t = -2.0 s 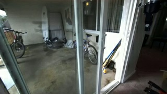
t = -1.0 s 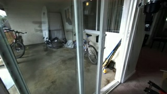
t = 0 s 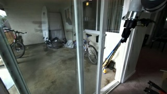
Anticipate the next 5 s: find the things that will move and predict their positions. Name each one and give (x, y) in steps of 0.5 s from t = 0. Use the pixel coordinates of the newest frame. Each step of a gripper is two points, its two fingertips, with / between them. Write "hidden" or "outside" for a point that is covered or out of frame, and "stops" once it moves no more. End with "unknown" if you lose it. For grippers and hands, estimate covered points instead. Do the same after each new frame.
gripper: (125, 42)/(122, 43) (116, 49)/(113, 50) (111, 50)/(108, 52) (107, 49)/(104, 51) (104, 47)/(100, 50) (106, 47)/(101, 50) (106, 46)/(101, 49) (106, 46)/(101, 49) (107, 46)/(102, 48) (107, 46)/(103, 49) (106, 46)/(101, 48)

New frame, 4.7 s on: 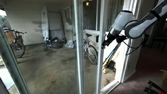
white-framed sliding glass door: (57, 46) (57, 46) (57, 46) (57, 46) (57, 46) (57, 46) (57, 46) (59, 46) (60, 46) stops
gripper: (107, 46)/(102, 49) (105, 45)/(100, 47) (104, 43)/(99, 45) (105, 43)/(99, 45) (106, 43)/(101, 45) (106, 43)/(101, 45) (106, 44)/(101, 45) (108, 45)/(102, 45) (109, 46)/(103, 45) (110, 51)/(104, 49) (111, 56)/(105, 54)

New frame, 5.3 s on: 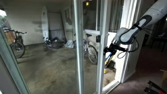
gripper: (110, 57)/(104, 55) (115, 53)/(111, 52) (114, 50)/(110, 50) (114, 47)/(110, 48) (112, 47)/(109, 47) (109, 46)/(106, 47) (106, 47)/(104, 48) (104, 46)/(104, 46) (104, 44)/(104, 44) (105, 42)/(105, 42) (106, 42)/(105, 42)

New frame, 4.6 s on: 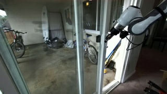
white-framed sliding glass door: (61, 46) (61, 46) (61, 46) (61, 46) (61, 46) (61, 46) (61, 46) (62, 46) (62, 46) (63, 46) (65, 46)
gripper: (105, 42)/(105, 42) (106, 42)/(105, 42) (105, 42)/(105, 42) (106, 45)/(105, 45) (105, 46)/(105, 46) (104, 43)/(103, 43) (104, 43)/(104, 43) (105, 42)/(104, 42) (105, 42)/(105, 42) (106, 42)/(106, 42) (107, 42)/(107, 42)

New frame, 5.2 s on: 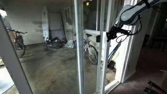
white-framed sliding glass door: (66, 46) (70, 46) (74, 46) (77, 46) (80, 46) stops
gripper: (108, 42)/(107, 42) (110, 41)/(108, 41) (113, 41)/(107, 39) (116, 40)/(110, 39) (120, 45)/(114, 44) (123, 47)/(118, 48) (123, 47)/(118, 48) (122, 47)/(117, 48) (120, 47)/(116, 50) (121, 49)/(117, 52) (119, 48)/(115, 51)

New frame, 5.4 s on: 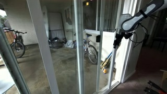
gripper: (118, 46)/(115, 48) (118, 45)/(115, 48) (117, 45)/(114, 47) (116, 46)/(113, 47) (119, 45)/(115, 46) (125, 41)/(121, 42) (124, 44)/(121, 45) (128, 48)/(125, 50) (129, 49)/(128, 50) (123, 46)/(123, 47) (121, 42)/(121, 42)

